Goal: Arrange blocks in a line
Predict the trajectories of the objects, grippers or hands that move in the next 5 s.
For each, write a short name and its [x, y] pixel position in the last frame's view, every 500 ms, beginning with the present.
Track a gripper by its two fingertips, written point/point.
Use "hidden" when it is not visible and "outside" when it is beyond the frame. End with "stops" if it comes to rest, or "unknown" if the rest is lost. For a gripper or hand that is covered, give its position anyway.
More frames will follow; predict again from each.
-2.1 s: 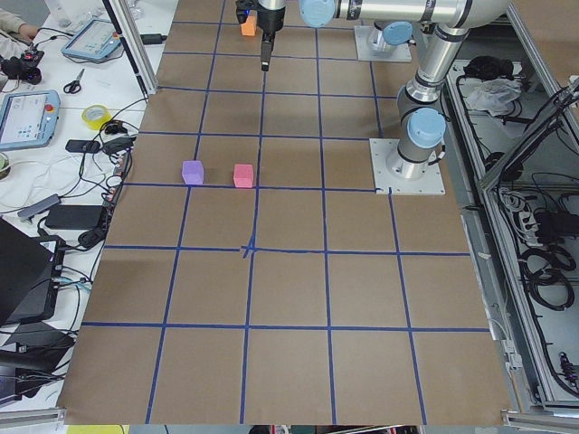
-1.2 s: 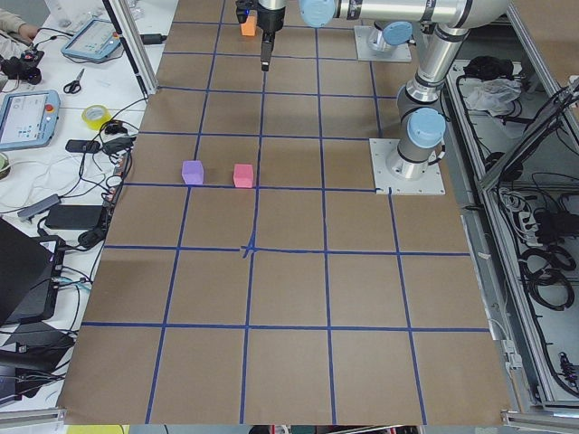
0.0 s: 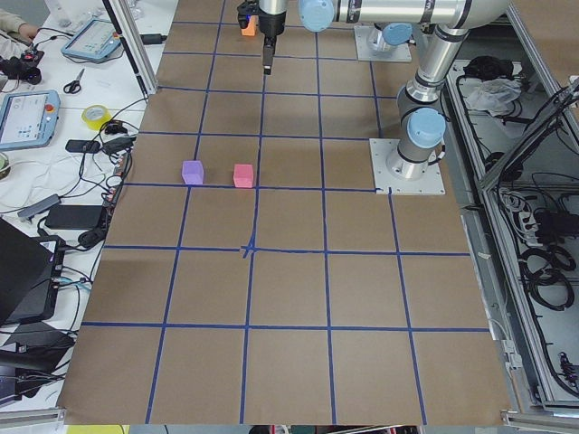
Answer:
orange block: [249, 26] [249, 26] [249, 26] [249, 26] [249, 26] [242, 42] [234, 60] [226, 78] [227, 85] [230, 90] [230, 90]
left gripper: outside outside [246, 25]/[247, 17] [246, 27]/[247, 19] [247, 30]/[248, 23] [240, 46]/[241, 39] [233, 64]/[234, 56] [226, 82]/[226, 74] [226, 90]/[227, 81] [229, 95]/[230, 86] outside

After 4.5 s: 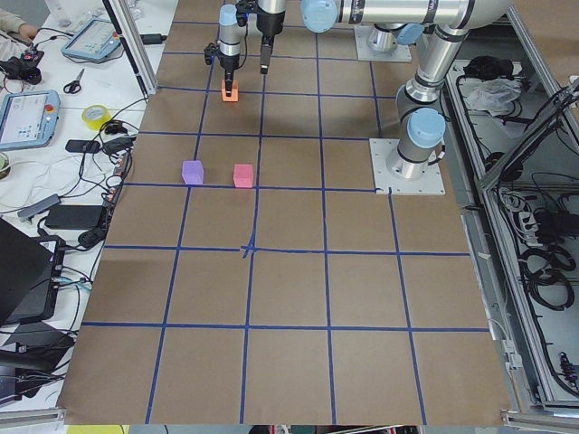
orange block: [230, 90] [230, 90] [230, 90] [230, 90] [230, 90] [230, 90] [230, 90] [228, 92] [223, 95] [219, 108] [215, 132]
right gripper: [263, 73]/[265, 64] [260, 71]/[263, 62] [257, 68]/[260, 59] [250, 69]/[252, 60] [237, 74]/[239, 65] [231, 82]/[233, 72] [229, 91]/[231, 81] [226, 98]/[228, 88] [221, 100]/[223, 91] [217, 113]/[218, 103] [211, 137]/[214, 127]

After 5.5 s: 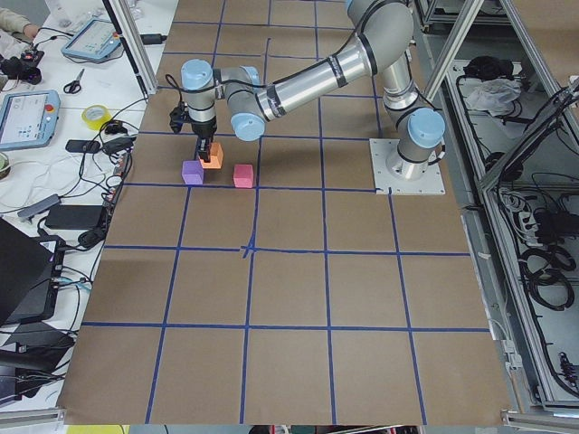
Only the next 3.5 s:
orange block: [212, 156] [212, 162] [212, 169] [213, 174] stops
right gripper: [206, 161]/[211, 151] [206, 167]/[211, 158] [206, 174]/[211, 164] [208, 179]/[212, 168] [214, 167]/[216, 154] [226, 132]/[225, 121] [244, 94]/[243, 84] [267, 54]/[268, 44]

